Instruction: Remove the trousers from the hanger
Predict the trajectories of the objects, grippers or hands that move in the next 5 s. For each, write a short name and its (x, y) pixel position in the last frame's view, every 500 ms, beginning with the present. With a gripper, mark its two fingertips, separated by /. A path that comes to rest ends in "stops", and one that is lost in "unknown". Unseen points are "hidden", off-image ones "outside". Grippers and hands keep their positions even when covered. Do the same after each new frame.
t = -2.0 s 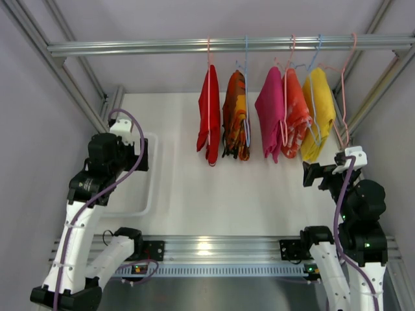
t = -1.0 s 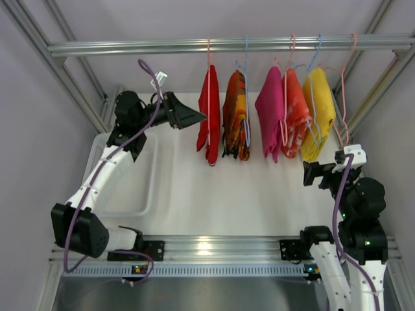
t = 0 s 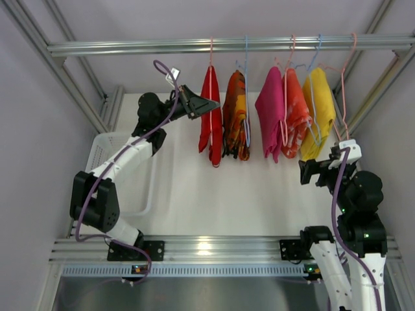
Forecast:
red trousers: (211, 118) (208, 117) (209, 127) (210, 136) (194, 138) (204, 139) (193, 135) (198, 143) (203, 136) (204, 134) (200, 134)
pink wire hanger: (211, 95) (207, 89) (205, 102) (204, 113) (198, 112) (196, 112) (193, 114) (194, 118) (197, 109) (197, 104) (196, 103)
robot's left gripper: (220, 104)/(220, 104) (216, 98)/(216, 98) (212, 115)/(212, 115) (209, 133)/(209, 133) (206, 128)/(206, 128) (204, 131)/(204, 131) (203, 132)/(203, 132) (164, 125)/(181, 136) (163, 163)/(181, 181) (171, 150)/(189, 168) (183, 148)/(201, 168)
robot's right gripper: (300, 160)/(329, 154) (296, 152)/(324, 143) (284, 144)/(304, 132) (262, 121)/(268, 112) (212, 119)/(217, 113) (187, 114)/(192, 110) (181, 109)/(181, 109) (182, 113)/(182, 113) (187, 103)/(187, 103) (186, 97)/(186, 97) (185, 97)/(185, 97)

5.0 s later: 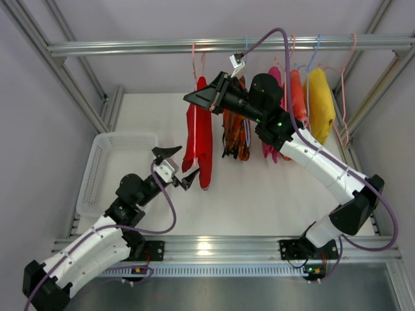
red trousers: (200, 134) (200, 133) (199, 133) (198, 133) (201, 134) (201, 132) (205, 135) (197, 136) (184, 114) (149, 89) (89, 121)
pink wire hanger: (196, 103) (196, 102) (197, 102) (197, 102) (198, 102) (198, 102) (202, 105) (205, 112) (204, 117) stops
robot's left gripper: (183, 147)/(201, 167) (176, 139)/(197, 154) (178, 135)/(200, 151) (175, 137)/(197, 155) (175, 138)/(196, 156) (180, 135)/(200, 152) (190, 136)/(193, 139) (188, 123)/(189, 124) (178, 90)/(179, 91) (116, 48)/(117, 48) (73, 94)/(74, 94)
robot's right gripper: (185, 97)/(185, 97) (185, 96)/(185, 97) (186, 96)/(186, 96) (187, 96)/(187, 97) (187, 96)/(187, 97) (187, 96)/(187, 96) (191, 102)/(191, 102) (198, 106)/(198, 106) (200, 115)/(201, 115) (202, 123)/(202, 123) (202, 123)/(203, 123)

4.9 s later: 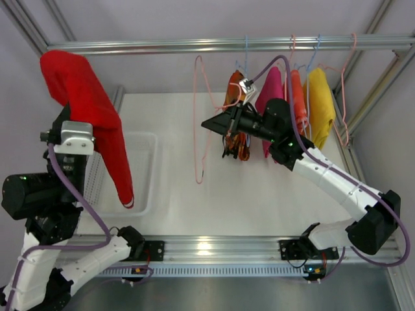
red trousers: (93, 115) (70, 155) (81, 175) (128, 174) (131, 175) stops
pink wire hanger: (206, 117) (204, 116) (203, 115) (203, 115) (203, 115) (203, 115) (201, 120) (192, 127) (194, 128) (195, 123) (182, 123)
robot's left gripper: (77, 88)/(77, 88) (45, 131)/(45, 131) (68, 141)/(69, 141) (108, 140)/(108, 140) (119, 155)/(128, 159) (128, 161)/(144, 168) (132, 140)/(149, 154) (165, 144)/(179, 160) (180, 139)/(192, 150) (188, 140)/(188, 140) (173, 141)/(173, 141)
robot's right gripper: (202, 123)/(203, 123) (201, 125)/(201, 125) (200, 123)/(200, 123) (199, 124)/(200, 124) (200, 124)/(200, 124) (200, 125)/(200, 125) (201, 124)/(201, 124) (186, 127)/(187, 127) (187, 128)/(187, 128) (186, 127)/(186, 127) (179, 126)/(198, 132)

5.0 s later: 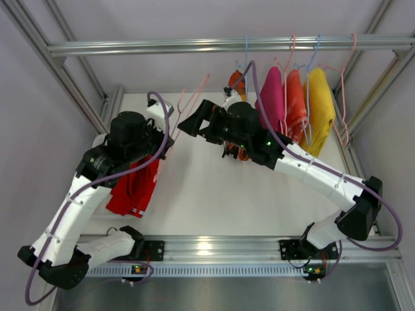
pink wire hanger: (181, 123) (182, 106) (189, 83) (193, 82) (195, 91) stops
orange camouflage trousers: (236, 117) (236, 117) (236, 117) (236, 117) (236, 117) (236, 117) (236, 117) (236, 118) (232, 120) (230, 127) (240, 124)
blue wire hanger: (246, 95) (246, 95) (246, 95) (246, 95) (246, 95) (246, 95) (246, 95) (245, 95) (242, 95) (246, 96) (254, 95)
robot's left gripper: (173, 141)/(173, 141) (180, 130)/(180, 130) (191, 90)/(191, 90) (193, 94)/(193, 94) (169, 102)/(193, 104) (135, 109)/(163, 117) (142, 110)/(168, 120) (142, 109)/(168, 119) (146, 113)/(171, 121) (157, 112)/(180, 122) (164, 110)/(186, 122)
robot's right gripper: (179, 126)/(198, 132) (205, 127)/(224, 121) (219, 123)/(241, 111) (226, 118)/(249, 108) (239, 111)/(263, 102) (248, 97)/(270, 89) (230, 106)/(240, 106) (229, 105)/(230, 105) (232, 104)/(232, 104) (238, 101)/(238, 101) (244, 99)/(244, 99)

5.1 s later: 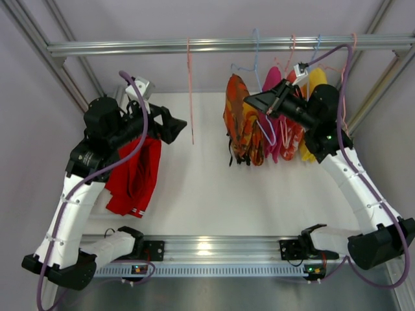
orange camouflage trousers: (243, 123) (237, 108) (240, 109) (255, 119) (251, 122) (250, 119) (250, 119) (250, 118) (250, 115) (248, 113) (245, 112)
blue wire hanger: (256, 94) (254, 87) (263, 87) (270, 94) (265, 95) (265, 92) (266, 91) (265, 91) (266, 91) (266, 92) (265, 94)
robot's left gripper: (164, 109)/(186, 122) (165, 110)/(187, 122) (189, 117)/(208, 136) (222, 129)/(242, 152) (230, 126)/(252, 145) (229, 121)/(251, 138) (234, 123)/(255, 140) (231, 120)/(253, 135) (236, 112)/(257, 126) (243, 117)/(244, 117) (243, 112)/(244, 112)
robot's right gripper: (244, 98)/(244, 98) (242, 87)/(242, 87) (250, 94)/(250, 94) (256, 98)/(256, 98) (250, 100)/(250, 100) (251, 95)/(251, 96) (251, 95)/(251, 96) (251, 96)/(251, 96) (251, 95)/(251, 95) (251, 95)/(251, 95) (251, 101)/(251, 101)

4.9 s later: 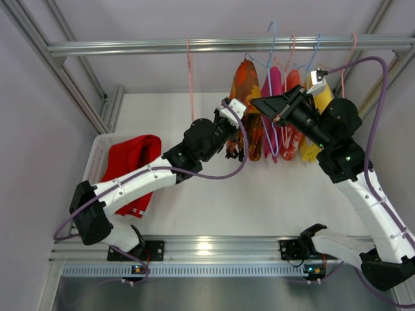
orange camouflage trousers: (245, 111) (242, 113) (235, 105) (226, 85) (212, 59) (154, 66) (55, 127) (63, 175) (96, 180) (122, 169) (127, 169)
blue wire hanger: (265, 93) (261, 98) (257, 102) (256, 110) (253, 109) (254, 109) (250, 110) (249, 109) (247, 108) (245, 109) (241, 109)
robot's left gripper: (243, 113)/(244, 114) (242, 96)/(243, 97) (236, 85)/(237, 86) (228, 51)/(229, 52) outside (101, 1)/(104, 2) (7, 89)/(10, 89) (36, 157)/(38, 156) (95, 157)/(96, 157) (128, 142)/(129, 142) (115, 142)/(138, 145)
robot's right gripper: (252, 100)/(252, 100) (250, 108)/(251, 108) (251, 112)/(251, 112) (249, 120)/(250, 120) (248, 122)/(248, 122) (248, 123)/(248, 123) (244, 123)/(244, 123) (243, 121)/(243, 121) (242, 122)/(242, 122) (242, 122)/(242, 122) (238, 125)/(239, 125)

